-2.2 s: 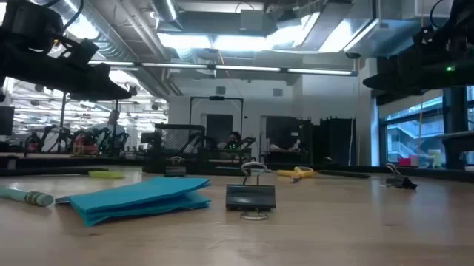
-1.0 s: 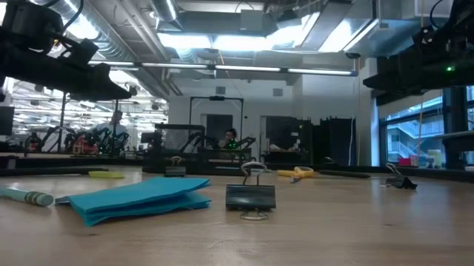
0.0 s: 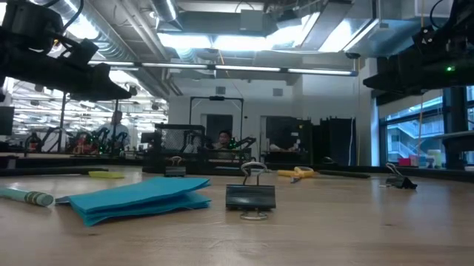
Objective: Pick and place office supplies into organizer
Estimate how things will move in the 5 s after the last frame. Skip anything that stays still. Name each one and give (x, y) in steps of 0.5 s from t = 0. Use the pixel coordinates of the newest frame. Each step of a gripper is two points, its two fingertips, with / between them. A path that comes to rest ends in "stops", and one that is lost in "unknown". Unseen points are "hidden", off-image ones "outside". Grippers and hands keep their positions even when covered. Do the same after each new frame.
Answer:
robot's left gripper: (128, 97)/(130, 96) (128, 97)/(130, 96) (128, 97)/(130, 96) (128, 97)/(130, 96) (128, 97)/(130, 96) (128, 97)/(130, 96) (128, 96)/(130, 95) (128, 95)/(130, 95) (137, 88)/(136, 85) (143, 89)/(141, 88) (157, 85)/(154, 85)

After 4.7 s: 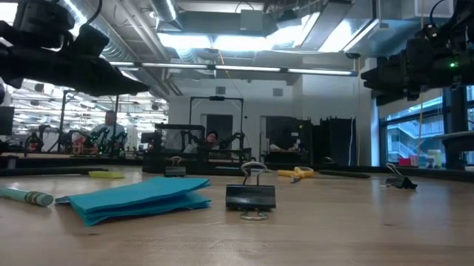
black binder clip: (175, 169) (175, 169) (175, 169) (175, 169) (175, 169) (175, 169) (177, 169) (184, 150) (185, 128) (175, 148) (172, 159)
robot's left gripper: (149, 88)/(147, 88) (164, 90)/(161, 90) (189, 105)/(184, 107) (195, 139)/(188, 146) (185, 157)/(179, 165) (184, 158)/(179, 165) (182, 160)/(181, 163) (186, 150)/(186, 150) (184, 117)/(184, 117) (178, 141)/(178, 141) (174, 153)/(174, 153)

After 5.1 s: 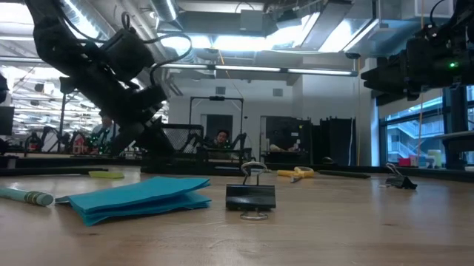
black pen: (50, 171) (50, 171) (50, 171) (50, 171) (50, 171) (50, 171) (50, 171) (50, 171) (50, 171) (53, 171) (73, 158)
robot's left gripper: (174, 154)/(174, 154) (174, 151)/(174, 153) (182, 143)/(181, 147) (180, 145)/(177, 148) (129, 130)/(126, 129) (88, 152)/(87, 152) (90, 167)/(90, 167) (94, 175)/(95, 176) (94, 177)/(94, 178) (96, 176)/(95, 177) (106, 159)/(106, 159)

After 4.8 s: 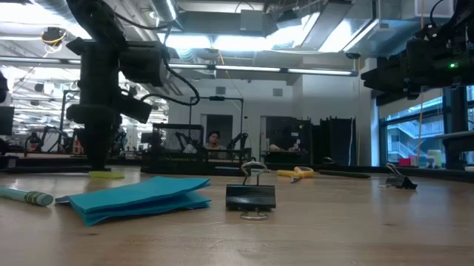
black pen: (54, 170) (101, 141) (158, 97) (183, 97) (185, 124) (183, 139) (182, 146) stops
robot's left gripper: (99, 171)/(98, 171) (140, 128)/(139, 127) (189, 59)/(189, 58) (194, 70)/(194, 70) (201, 109)/(201, 109) (197, 123)/(198, 123) (198, 120)/(199, 121) (198, 93)/(198, 92) (172, 109)/(163, 107) (141, 133)/(130, 132) (117, 169)/(103, 170)

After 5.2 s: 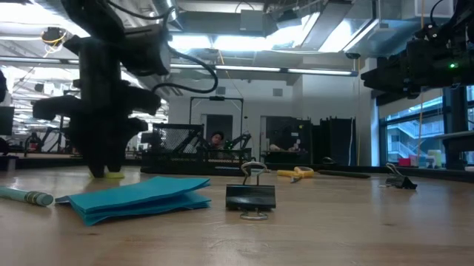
yellow eraser: (107, 174) (107, 174) (107, 174) (119, 167) (162, 135) (173, 135) (174, 142) (175, 149) (175, 160) stops
robot's left gripper: (113, 178)/(98, 180) (112, 181)/(98, 183) (110, 181)/(101, 182) (124, 169)/(116, 170) (167, 135)/(162, 138) (175, 135)/(172, 138) (177, 146)/(175, 149) (177, 149)/(175, 152) (178, 146)/(174, 152) (200, 119)/(193, 118) (178, 101)/(163, 93)

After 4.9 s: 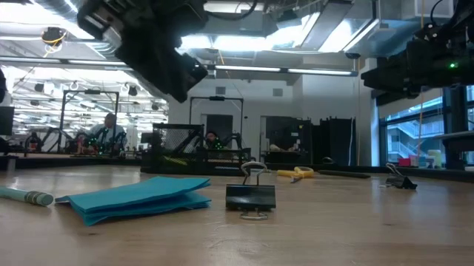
light green pencil: (19, 195) (19, 195) (19, 195) (19, 195) (19, 195) (25, 194) (56, 188) (109, 176) (149, 148) (187, 96) (196, 82)
blue sticky notes: (138, 199) (138, 199) (138, 199) (138, 199) (138, 199) (142, 199) (155, 197) (172, 195) stops
robot's left gripper: (182, 100)/(169, 93) (155, 127)/(133, 122) (122, 170)/(94, 169) (84, 170)/(34, 170) (67, 198)/(13, 203) (70, 206)/(33, 213) (99, 207)/(90, 209) (150, 195)/(147, 196) (189, 144)/(187, 144) (226, 59)/(225, 59) (224, 53)/(224, 52)

